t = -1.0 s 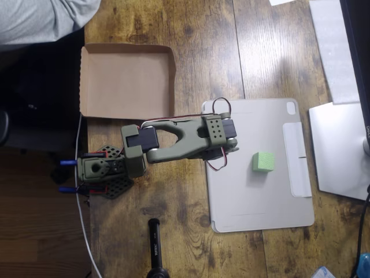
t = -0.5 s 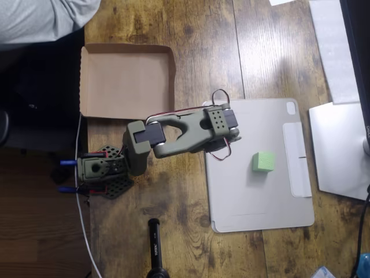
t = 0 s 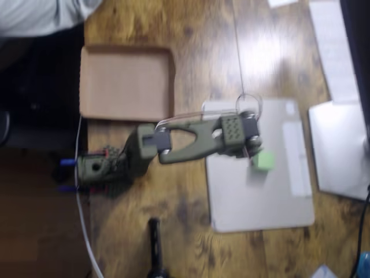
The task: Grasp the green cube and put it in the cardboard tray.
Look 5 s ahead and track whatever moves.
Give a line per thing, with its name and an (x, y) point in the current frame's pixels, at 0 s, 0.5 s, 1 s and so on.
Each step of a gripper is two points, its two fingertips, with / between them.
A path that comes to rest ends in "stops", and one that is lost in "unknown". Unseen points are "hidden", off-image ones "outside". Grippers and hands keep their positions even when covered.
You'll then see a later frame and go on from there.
green cube: (264, 162) (264, 162) (264, 162) hidden hidden hidden (258, 160) (229, 141) (192, 117) stops
gripper: (205, 156)/(213, 155) (236, 154)/(255, 151) (240, 161)/(263, 158) (240, 165)/(266, 163) (241, 167)/(266, 164) (244, 167)/(256, 165) (246, 167)/(255, 166) (217, 117)/(229, 113) (173, 114)/(187, 107) (174, 130)/(190, 123) (173, 124)/(191, 117)

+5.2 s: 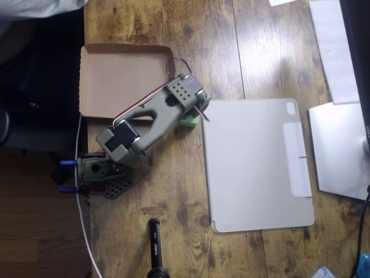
green cube: (190, 116) (190, 116) (190, 116) (191, 117) hidden hidden hidden (150, 91) stops
gripper: (173, 124)/(191, 116) (172, 130)/(190, 122) (174, 130)/(187, 124) (175, 130)/(181, 128) (178, 135)/(194, 129) (181, 136)/(188, 134) (149, 102)/(153, 97) (153, 112)/(165, 97) (180, 153)/(186, 153) (167, 158)/(172, 158) (165, 157)/(168, 157)

